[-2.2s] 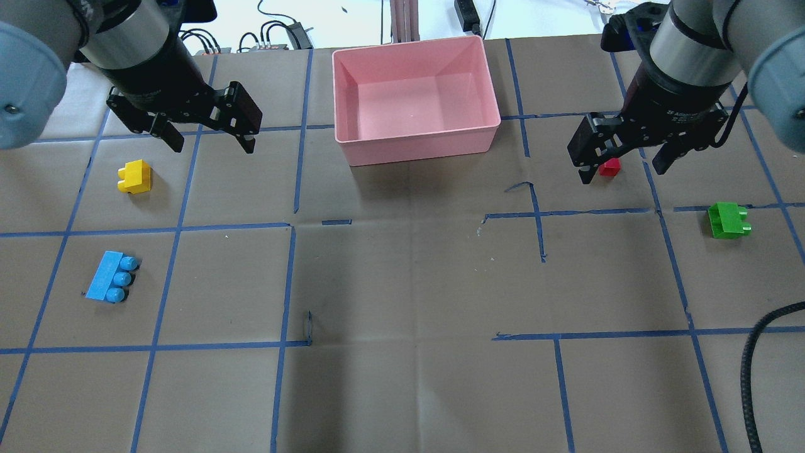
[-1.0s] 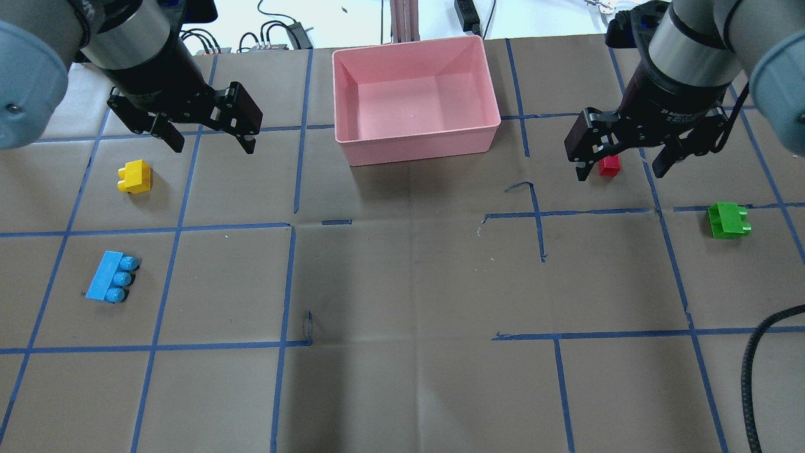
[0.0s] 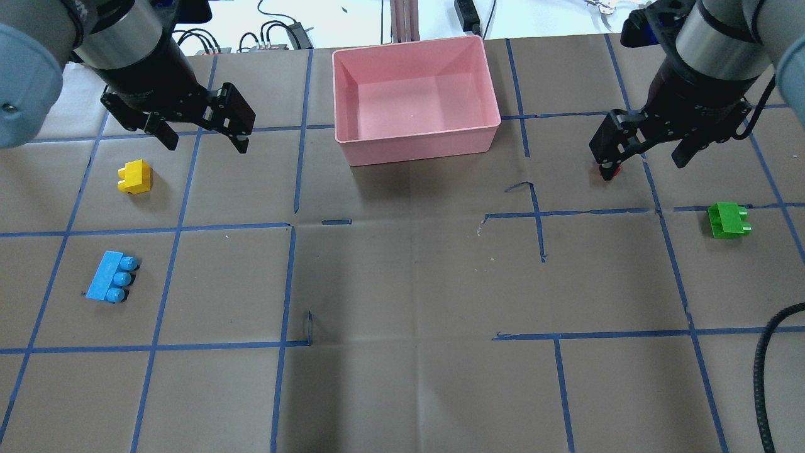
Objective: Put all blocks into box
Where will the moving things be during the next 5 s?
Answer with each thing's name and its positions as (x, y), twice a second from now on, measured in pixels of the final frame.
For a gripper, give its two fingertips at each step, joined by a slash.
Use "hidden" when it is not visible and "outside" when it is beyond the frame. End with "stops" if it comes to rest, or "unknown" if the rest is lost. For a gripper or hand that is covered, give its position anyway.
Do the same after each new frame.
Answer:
robot's left gripper: (180, 145)/(243, 147) (149, 141)/(210, 144) (60, 149)/(118, 153) (5, 193)/(55, 200) (17, 221)/(64, 229) (57, 233)/(99, 241) (82, 244)/(120, 250) (103, 259)/(139, 265) (102, 271)/(138, 276) (105, 277)/(140, 281) (109, 274)/(137, 278)
robot's right gripper: (609, 174)/(676, 163) (709, 165)/(777, 151) (755, 164)/outside outside outside (795, 183)/outside (769, 194)/outside (744, 193)/(796, 199) (721, 201)/(769, 207) (707, 213)/(754, 219) (707, 220)/(753, 226)

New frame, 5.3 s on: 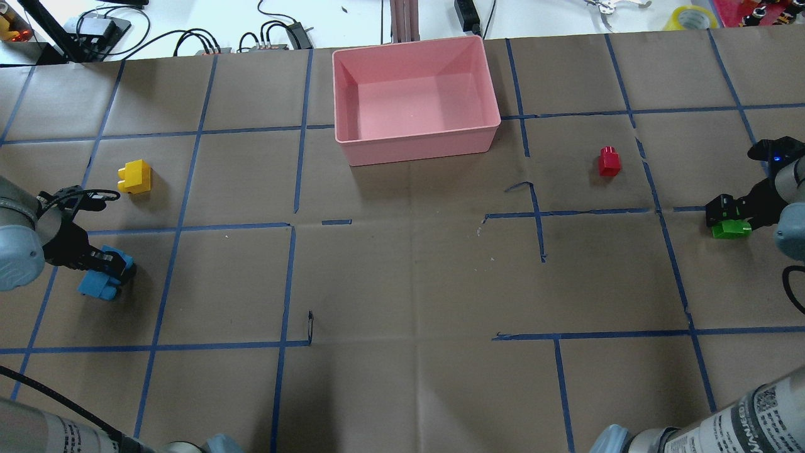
blue block: (106, 273) (101, 266) (97, 258) (88, 240) (47, 138) (118, 96) (197, 76) (245, 70) (286, 79) (331, 95) (376, 111)
green block: (729, 223) (744, 208) (758, 194) (714, 125) (569, 10) (469, 12) (436, 59) (436, 82) stops
robot's left gripper: (112, 274)/(131, 276) (107, 264)/(116, 265) (106, 257)/(107, 257) (89, 222)/(91, 222) (59, 141)/(60, 141) (118, 88)/(120, 88) (209, 69)/(210, 68) (252, 59)/(254, 59) (302, 54)/(304, 53) (362, 69)/(364, 68) (369, 78)/(378, 75)
robot's right gripper: (711, 222)/(749, 227) (720, 220)/(751, 222) (734, 193)/(768, 194) (661, 99)/(694, 97) (549, 7)/(579, 10) outside/(463, 7) (403, 18)/(444, 32) (448, 32)/(491, 43) (556, 73)/(602, 71) (591, 127)/(637, 126) (591, 156)/(635, 158)

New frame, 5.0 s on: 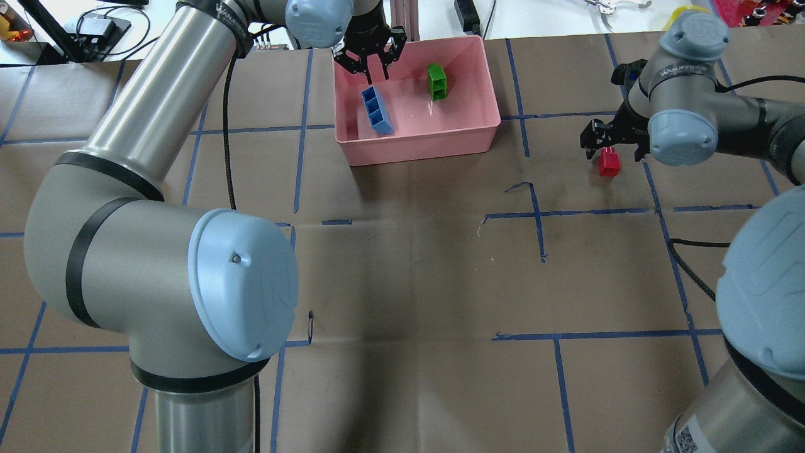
blue block: (376, 111) (370, 115) (365, 118) stops
red block: (609, 161) (610, 162) (611, 162) (618, 156) (612, 112) (534, 59) (447, 50) (416, 93) (414, 113) stops
robot's left gripper: (369, 78)/(378, 75) (334, 52)/(375, 38) (245, 34)/(293, 21) (161, 62)/(208, 50) (100, 107)/(148, 98) (88, 145)/(134, 135) (97, 161)/(140, 151) (115, 169)/(155, 159) (121, 184)/(160, 174) (115, 187)/(154, 177) (119, 185)/(145, 178)
robot's right gripper: (591, 156)/(635, 158) (592, 163)/(634, 165) (596, 167)/(629, 169) (608, 161)/(624, 161) (614, 114)/(632, 115) (516, 54)/(532, 58) (432, 39)/(448, 44) (409, 57)/(443, 69) (426, 65)/(467, 80) (469, 93)/(515, 107) (528, 134)/(583, 136)

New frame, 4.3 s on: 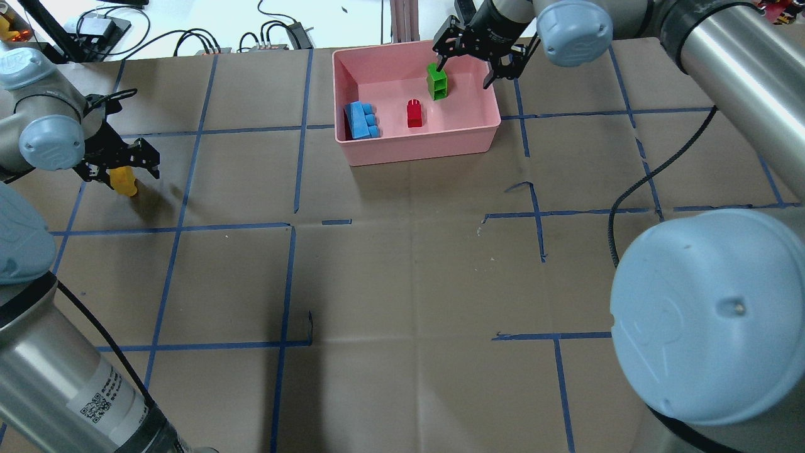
yellow block: (122, 179) (121, 179) (118, 175) (115, 150) (183, 96) (295, 57) (366, 81) (394, 107) (401, 116) stops
robot's left gripper: (116, 187)/(156, 177) (115, 186)/(151, 176) (121, 182)/(136, 178) (113, 150)/(129, 146) (166, 78)/(184, 76) (296, 62)/(312, 58) (369, 86)/(385, 81) (352, 83)/(390, 73) (302, 71)/(351, 64) (218, 121)/(275, 121) (182, 160)/(244, 166)
robot's right gripper: (453, 78)/(497, 94) (509, 125)/(560, 130) (547, 144)/(605, 141) (563, 141)/(627, 137) (571, 119)/(639, 116) (564, 146)/(637, 145) (559, 172)/(630, 170) (544, 176)/(613, 176) (542, 177)/(610, 177) (540, 174)/(608, 174) (538, 174)/(605, 174)

